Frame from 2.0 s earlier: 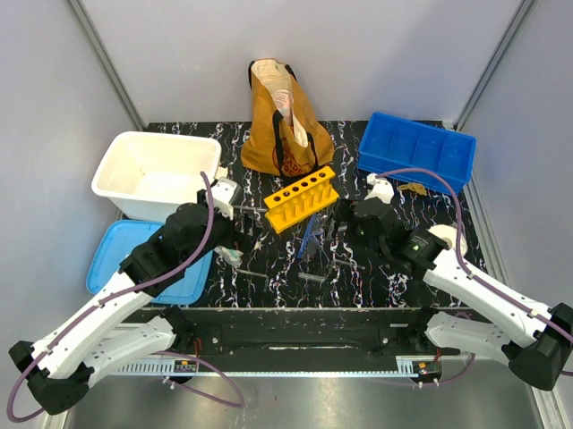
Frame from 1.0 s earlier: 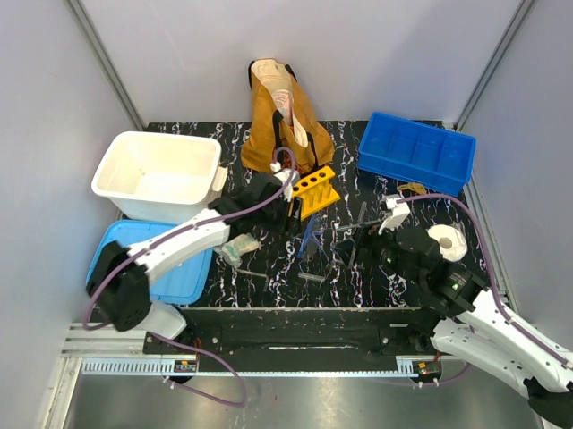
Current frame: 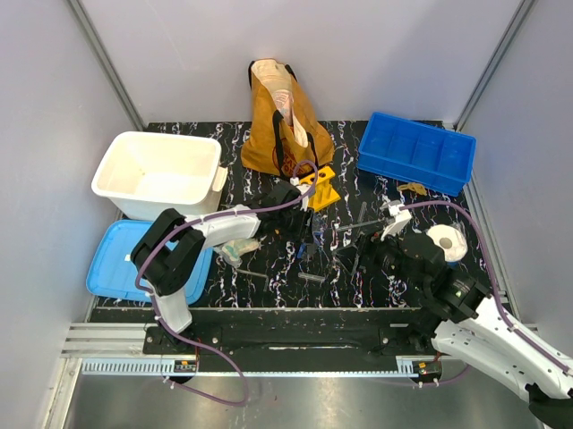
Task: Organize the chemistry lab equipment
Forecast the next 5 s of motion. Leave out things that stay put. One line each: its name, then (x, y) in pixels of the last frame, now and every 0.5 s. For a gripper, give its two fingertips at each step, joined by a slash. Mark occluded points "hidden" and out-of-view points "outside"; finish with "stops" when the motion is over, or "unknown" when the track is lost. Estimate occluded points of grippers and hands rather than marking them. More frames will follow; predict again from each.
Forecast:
blue safety glasses: (312, 237) (312, 236) (314, 227) (222, 183) (165, 173) (176, 181) (185, 186) stops
robot's left gripper: (306, 238)/(314, 241) (315, 238)/(316, 238) (319, 231)/(320, 232) (250, 157)/(250, 157) (168, 161)/(168, 161) (182, 172)/(183, 171) (189, 186)/(193, 183) (180, 170)/(193, 162) (232, 195)/(250, 199) (243, 234)/(256, 243) (240, 239)/(252, 248)
robot's right gripper: (334, 250)/(354, 244) (332, 251)/(354, 244) (333, 251)/(354, 244) (332, 252)/(357, 245) (333, 252)/(358, 244) (334, 248)/(359, 240) (335, 246)/(362, 240) (337, 245)/(364, 243) (342, 244)/(371, 242) (350, 241)/(379, 239) (350, 241)/(379, 238)

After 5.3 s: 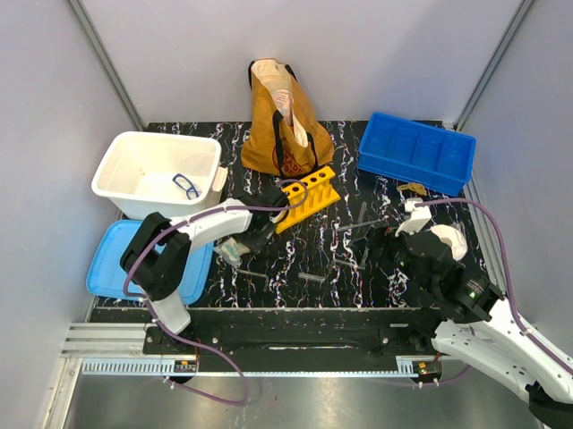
small plastic bag of gloves: (237, 247) (236, 246) (223, 204) (161, 170) (147, 172) (157, 182) (167, 190) hidden (167, 190) stops
robot's left gripper: (240, 241)/(251, 249) (244, 246)/(244, 246) (245, 209)/(245, 209) (158, 154)/(158, 154) (142, 160)/(142, 160) (148, 175)/(157, 169) (170, 150)/(188, 142) (228, 212)/(247, 215) (227, 224)/(252, 231) stops
robot's right gripper: (350, 241)/(379, 238) (350, 241)/(379, 238) (350, 242)/(379, 239) (348, 243)/(377, 240) (343, 245)/(371, 242) (342, 245)/(371, 244) (350, 240)/(381, 244) (356, 231)/(389, 235) (397, 195)/(420, 200) (407, 190)/(423, 193) (409, 183)/(424, 186)

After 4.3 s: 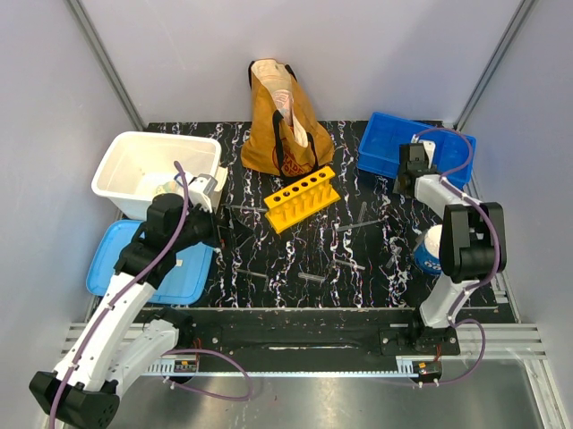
tan rubber bands: hidden hidden hidden (412, 189) (409, 183) (384, 181) (336, 204) (300, 223) (292, 227) (282, 222) (229, 203)
robot's left gripper: (229, 224)/(253, 230) (230, 224)/(254, 231) (229, 224)/(253, 230) (229, 224)/(253, 230) (229, 223)/(253, 230) (230, 223)/(254, 230) (255, 217)/(272, 222) (279, 220)/(289, 222) (287, 223)/(287, 223) (277, 214)/(277, 214) (183, 167)/(183, 167)
robot's right gripper: (406, 190)/(423, 194) (407, 187)/(421, 190) (408, 184)/(421, 186) (411, 187)/(415, 187) (411, 184)/(411, 184) (384, 176)/(384, 176) (321, 204)/(321, 204) (299, 217)/(299, 217) (293, 221)/(294, 221) (294, 222)/(311, 219) (312, 230)/(332, 224)

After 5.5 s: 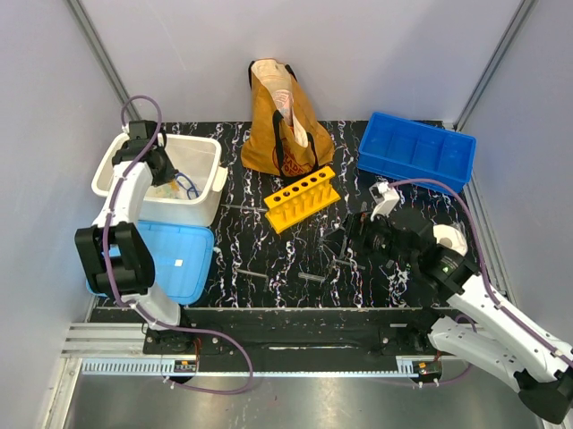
glass test tube: (312, 277) (312, 277) (312, 277) (312, 277) (312, 277) (312, 277) (311, 277) (301, 271) (277, 251) (264, 240) (265, 240)
robot's left gripper: (168, 179)/(169, 179) (161, 179)/(179, 170) (183, 178)/(202, 172) (203, 234)/(221, 233) (200, 230)/(219, 229) (196, 229)/(216, 228) (195, 229)/(215, 228) (200, 230)/(218, 229) (236, 243)/(247, 242) (258, 246)/(266, 247) (267, 249)/(269, 250)
robot's right gripper: (321, 237)/(345, 233) (326, 236)/(352, 233) (333, 237)/(362, 238) (316, 262)/(333, 260) (299, 267)/(312, 261) (297, 280)/(307, 271) (301, 278)/(309, 270) (302, 270)/(305, 268) (273, 240)/(277, 239) (256, 227)/(260, 226) (265, 232)/(268, 232)

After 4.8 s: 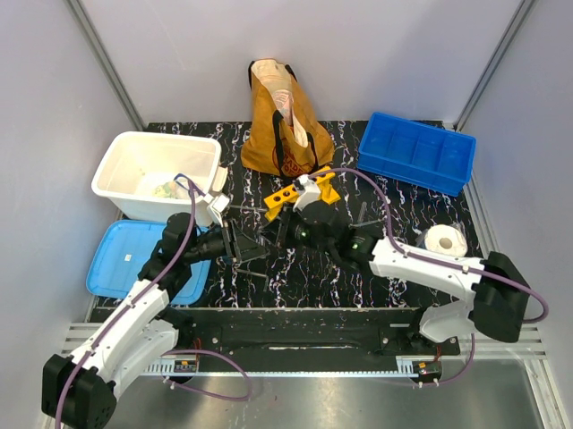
glass test tube: (263, 240) (268, 240) (271, 237) (272, 243) (272, 245) (271, 241) (299, 198) (326, 168) hidden hidden hidden
robot's left gripper: (266, 249)/(270, 249) (270, 251)/(272, 251) (273, 246)/(274, 247) (272, 253)/(273, 254) (273, 255)/(274, 257) (268, 252)/(276, 261) (249, 239)/(268, 253) (235, 235)/(258, 246) stops
robot's right gripper: (260, 231)/(263, 231) (268, 233)/(271, 233) (283, 222)/(294, 221) (274, 235)/(284, 230) (272, 239)/(276, 237) (274, 227)/(276, 227) (306, 181)/(309, 180) (332, 164)/(336, 164) (335, 166)/(339, 166) (335, 172)/(339, 172) (333, 173)/(337, 172)

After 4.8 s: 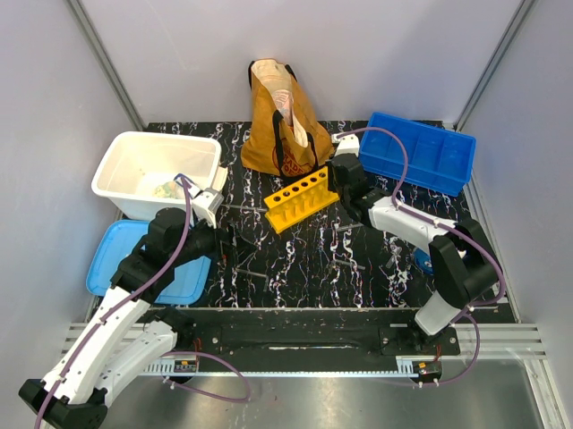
glass test tube: hidden hidden hidden hidden hidden (362, 213) (362, 213) (362, 213) (361, 213) (356, 203) (330, 210)
robot's left gripper: (233, 235)/(257, 246) (231, 235)/(256, 245) (230, 234)/(254, 245) (229, 233)/(254, 244) (229, 233)/(254, 244) (229, 233)/(254, 244) (229, 233)/(254, 244) (230, 233)/(254, 244) (232, 235)/(255, 244) (242, 236)/(262, 243) (276, 223)/(288, 225)
robot's right gripper: (333, 172)/(337, 172) (333, 174)/(337, 174) (334, 173)/(338, 173) (330, 177)/(334, 177) (327, 183)/(337, 182) (357, 181)/(369, 183) (362, 200)/(370, 202) (361, 207)/(368, 209) (362, 206)/(366, 207) (361, 191)/(364, 192) (319, 200)/(322, 201)

